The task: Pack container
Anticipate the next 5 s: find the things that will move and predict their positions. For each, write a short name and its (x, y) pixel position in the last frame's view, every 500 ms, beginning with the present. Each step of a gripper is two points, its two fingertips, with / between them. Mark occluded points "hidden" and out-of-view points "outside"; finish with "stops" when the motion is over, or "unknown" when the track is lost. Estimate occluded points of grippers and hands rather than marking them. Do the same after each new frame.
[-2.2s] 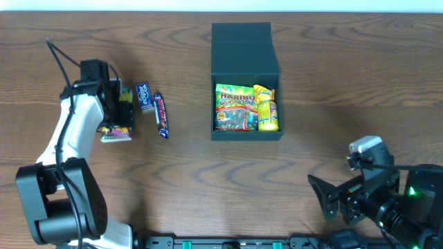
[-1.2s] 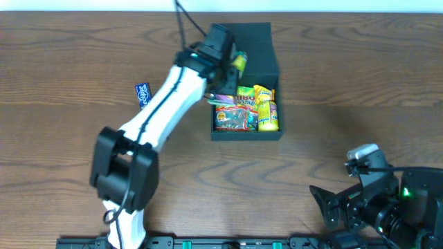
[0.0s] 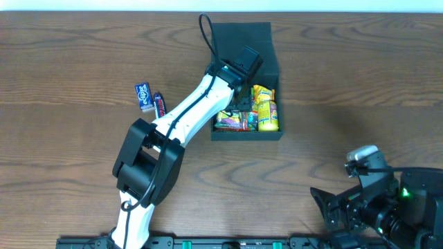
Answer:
dark blue candy bar: (161, 115) (161, 115) (161, 115) (161, 115) (161, 115) (161, 115) (162, 115) (173, 75) (239, 89) (248, 103) (251, 108)
left gripper: (248, 109)/(221, 103) (241, 102)/(212, 96) (200, 82)/(176, 77) (164, 84)/(142, 84) (169, 101)/(147, 101) (174, 119)/(152, 119) (168, 120)/(158, 120) (178, 82)/(169, 82) (242, 99)/(234, 97) (252, 109)/(243, 108) (255, 114)/(246, 113)

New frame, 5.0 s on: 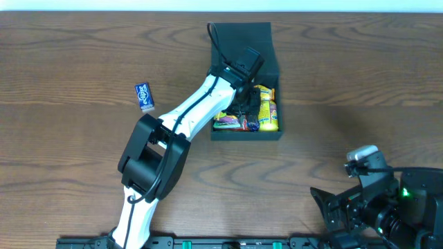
blue Eclipse gum pack: (144, 96) hidden (144, 96) (144, 96) (145, 96) (149, 95) (159, 96) (199, 104) (238, 112) (250, 110) (245, 104)
left gripper: (255, 114)/(246, 113) (213, 77)/(198, 74) (161, 68)/(141, 69) (158, 87)/(135, 89) (157, 94)/(136, 97) (155, 93)/(141, 96) (166, 92)/(152, 95) (206, 101)/(192, 102) (246, 109)/(232, 109) (255, 106)/(241, 104) (239, 86)/(226, 85)

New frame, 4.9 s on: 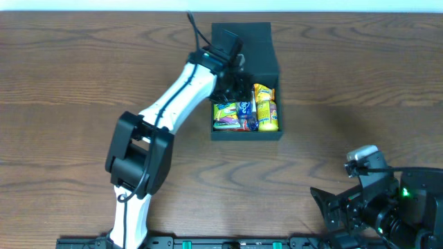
dark green box with hinged lid: (246, 82) (246, 82) (246, 82) (246, 82) (246, 82) (246, 82) (246, 82) (246, 82) (245, 78) (246, 98) (246, 108)
left gripper: (246, 97)/(231, 94) (210, 42)/(206, 51) (192, 39)/(191, 47) (192, 39)/(190, 47) (191, 38)/(190, 46) (197, 47)/(195, 53) (204, 58)/(202, 62) (210, 61)/(209, 64) (210, 59)/(208, 62) (209, 55)/(208, 58) (205, 55)/(203, 58)
right gripper: (311, 188)/(348, 165) (311, 188)/(348, 165) (311, 188)/(348, 165) (307, 152)/(356, 136) (293, 103)/(302, 96) (290, 84)/(291, 80) (289, 73)/(290, 69) (280, 70)/(280, 67) (278, 57)/(278, 50) (271, 61)/(271, 56) (270, 65)/(270, 62)

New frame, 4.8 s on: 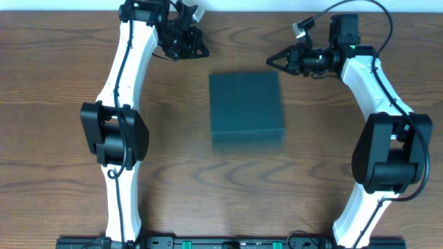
left gripper: (209, 53)/(208, 55) (198, 58)/(196, 62) (185, 71)/(182, 77) (179, 130)/(172, 148) (172, 177)/(162, 202) (164, 171)/(148, 186) (156, 166)/(133, 170) (150, 162)/(123, 158) stops
right gripper: (267, 63)/(267, 60) (274, 68)/(275, 66) (297, 81)/(298, 77) (297, 150)/(299, 146) (296, 206)/(300, 201) (290, 211)/(301, 200) (283, 216)/(302, 200) (278, 221)/(302, 199) (278, 221)/(302, 199) (279, 220)/(304, 199) (285, 217)/(316, 196)

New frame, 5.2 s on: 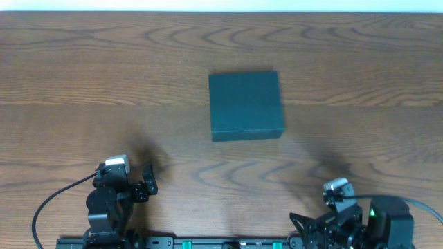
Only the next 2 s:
right gripper: (290, 215)/(324, 194) (290, 184)/(327, 164) (283, 184)/(313, 173) stops

